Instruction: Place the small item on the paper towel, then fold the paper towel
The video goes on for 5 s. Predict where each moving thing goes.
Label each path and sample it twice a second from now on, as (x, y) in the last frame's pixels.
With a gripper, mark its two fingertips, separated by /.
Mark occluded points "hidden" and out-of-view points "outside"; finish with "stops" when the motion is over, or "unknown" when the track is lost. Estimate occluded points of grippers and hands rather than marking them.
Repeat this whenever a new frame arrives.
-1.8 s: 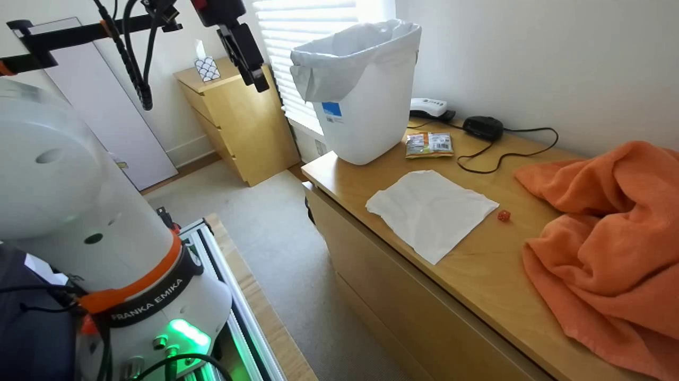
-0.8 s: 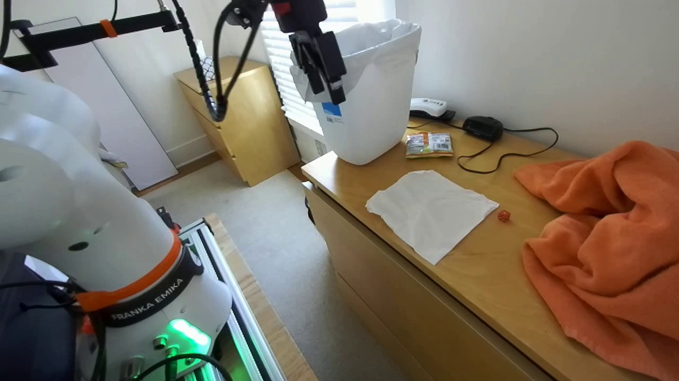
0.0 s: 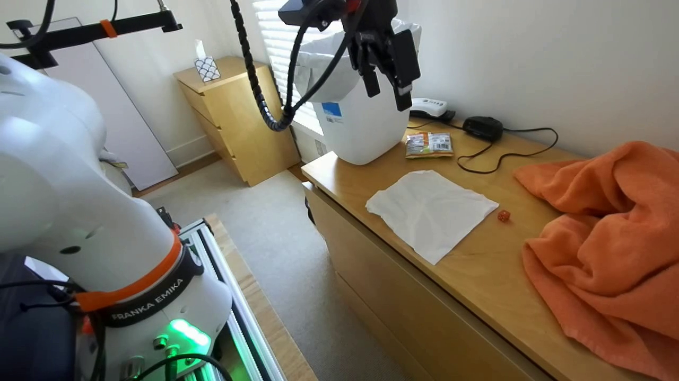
gripper: (406, 108)/(376, 96) (454, 129)/(424, 111) (469, 188)/(446, 161) (473, 202)/(450, 174) (473, 225)/(456, 194) (482, 227)/(469, 195) (490, 228)/(476, 195) (490, 227)/(476, 195) (498, 228)/(484, 195) (505, 231)/(491, 199) (504, 230)/(496, 211)

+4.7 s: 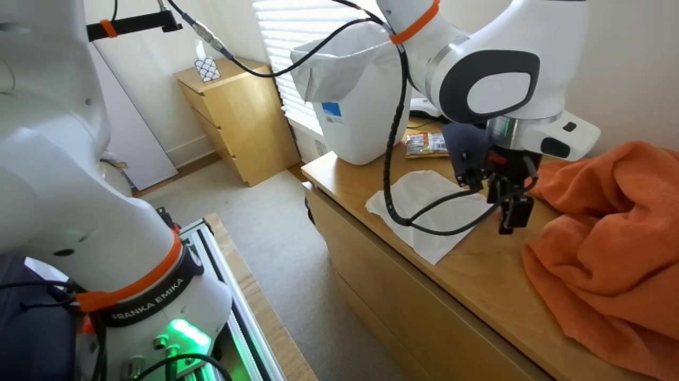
small red die: hidden (506, 219) (506, 219) (507, 211) (480, 199) (446, 197) (433, 203) (428, 207) stops
gripper: (505, 233)/(492, 204) (502, 226)/(498, 216) (501, 224)/(499, 218) (503, 215)/(500, 209) (474, 203)/(472, 197) (435, 198)/(434, 193) (421, 202)/(421, 196) (424, 208)/(422, 188) (466, 208)/(459, 176) (486, 214)/(476, 182) (493, 220)/(481, 189)

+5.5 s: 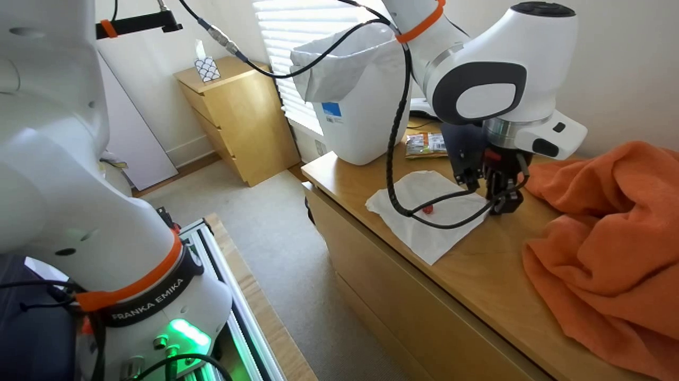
small red die: (428, 208) (434, 208) (462, 208) (464, 209) (466, 210) hidden hidden hidden hidden hidden hidden
white paper towel: (430, 214) (436, 214) (463, 214) (457, 214) (451, 215) (443, 219) (428, 222) (426, 222) (425, 222) stops
gripper: (495, 215)/(490, 202) (505, 207)/(505, 207) (536, 196)/(536, 195) (519, 180)/(519, 179) (468, 178)/(468, 178) (433, 191)/(433, 191) (413, 200)/(413, 200) (412, 212)/(411, 211) (425, 221)/(414, 208) (455, 198)/(429, 172) (473, 169)/(445, 142)

